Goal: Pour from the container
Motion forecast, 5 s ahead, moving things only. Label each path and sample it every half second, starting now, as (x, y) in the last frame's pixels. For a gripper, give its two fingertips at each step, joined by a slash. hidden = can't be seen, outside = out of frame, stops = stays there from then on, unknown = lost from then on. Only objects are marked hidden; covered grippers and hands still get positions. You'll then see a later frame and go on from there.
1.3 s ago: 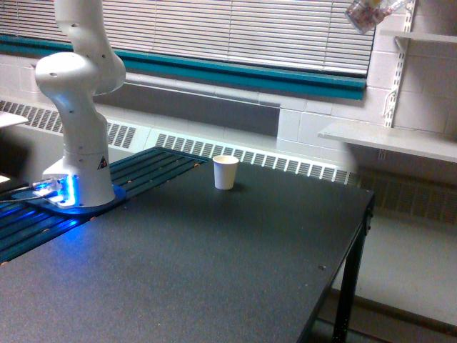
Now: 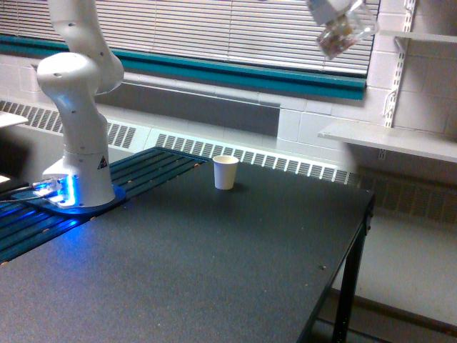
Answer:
clear plastic cup with candies: (348, 31) (315, 48) (287, 64) (265, 75) (245, 84) (226, 92) (217, 99) (213, 104) (210, 109) (207, 113) (204, 116)
gripper: (346, 37)/(345, 37) (314, 54)/(313, 54) (284, 69)/(283, 69) (262, 81)/(261, 80) (243, 89)/(242, 89) (224, 97)/(224, 96) (214, 103)/(213, 102) (210, 109)/(210, 108) (207, 115)/(207, 114) (205, 118)/(204, 117) (201, 120)/(201, 119)

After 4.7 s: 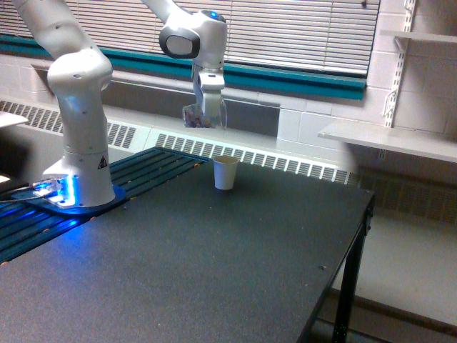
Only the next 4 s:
clear plastic cup with candies: (206, 114) (202, 118) (200, 121) (200, 125) (200, 129) (201, 131) (201, 132) (200, 134) (204, 136)
gripper: (203, 119)/(203, 118) (199, 122)/(199, 120) (197, 125)/(197, 124) (196, 129)/(196, 128) (196, 133)/(196, 131) (198, 135)/(198, 133) (198, 135)/(197, 134) (196, 136)/(196, 135) (200, 138)/(199, 137)

